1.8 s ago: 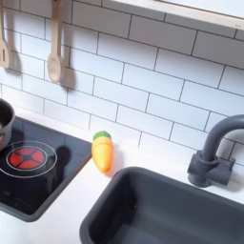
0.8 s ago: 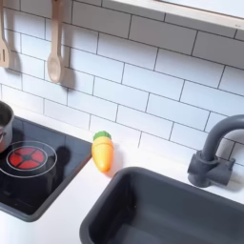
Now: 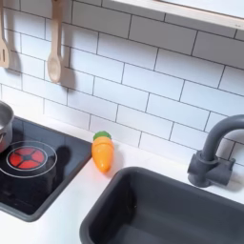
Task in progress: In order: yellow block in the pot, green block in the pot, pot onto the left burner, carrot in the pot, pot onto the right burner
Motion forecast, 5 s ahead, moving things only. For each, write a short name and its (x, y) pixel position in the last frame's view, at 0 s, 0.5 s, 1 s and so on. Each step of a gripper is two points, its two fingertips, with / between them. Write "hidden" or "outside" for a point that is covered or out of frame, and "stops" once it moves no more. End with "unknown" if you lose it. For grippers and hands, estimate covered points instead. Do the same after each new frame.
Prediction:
orange toy carrot: (103, 151) (103, 151) (103, 151) (103, 151) (103, 151) (103, 151) (103, 151) (102, 151) (100, 150) (98, 148) (97, 148)
gripper: outside outside/(10, 129) (7, 133)/(40, 135) (15, 136)/(48, 139) (24, 136)/(56, 139) (52, 139)/(83, 142) (69, 140)/(100, 140) (80, 145)/(110, 144) (81, 153)/(110, 153) (83, 152)/(111, 153) (85, 150)/(113, 152)

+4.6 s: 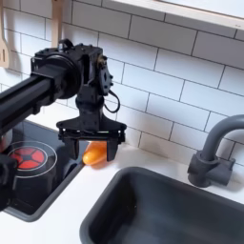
orange toy carrot: (97, 148) (97, 148) (97, 148) (97, 148) (97, 148) (96, 146) (90, 141) (84, 136) (59, 126) (30, 115) (13, 108)
gripper: (83, 151)/(111, 152) (85, 149)/(113, 153) (82, 147)/(109, 151) (84, 146)/(110, 150) (86, 145)/(112, 149) (87, 146)/(112, 150) (88, 153)/(106, 156) (81, 142)/(100, 146) (46, 114)/(67, 116) (20, 114)/(40, 115) outside/(19, 115)

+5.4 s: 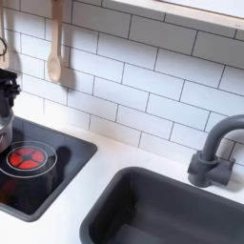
orange toy carrot: hidden hidden hidden hidden hidden hidden (3, 109) (2, 113) stops
gripper: outside/(3, 116) outside outside outside outside outside/(11, 113) outside/(24, 123) (5, 126)/(34, 130) (3, 129)/(32, 132) outside/(27, 133) outside/(26, 132)

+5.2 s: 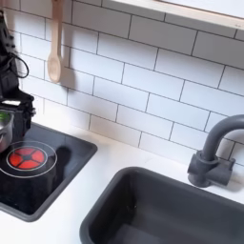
orange toy carrot: (2, 115) (2, 115) hidden hidden hidden hidden (34, 126) (40, 130) (43, 132) stops
silver metal pot: (5, 127) (5, 128) (3, 130) (4, 133) (11, 136) (19, 139) (27, 143) (31, 145) stops
yellow block: hidden hidden hidden hidden hidden hidden (21, 144) (27, 147) stops
green block: hidden hidden hidden hidden hidden hidden (11, 133) (17, 136) stops
gripper: outside/(24, 135) outside/(20, 142) (6, 146)/(11, 146) (15, 148)/(16, 148) (30, 152)/(32, 152) (47, 154)/(48, 154) (64, 158)/(65, 158) (65, 161)/(75, 164) (43, 132)/(71, 136) (24, 101)/(54, 104) (7, 69)/(40, 70)

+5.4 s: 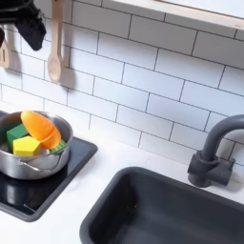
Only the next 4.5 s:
gripper: (1, 43)/(36, 41) outside/(34, 34) outside/(21, 9) outside/(13, 2) (14, 1)/(15, 1) outside outside outside outside outside

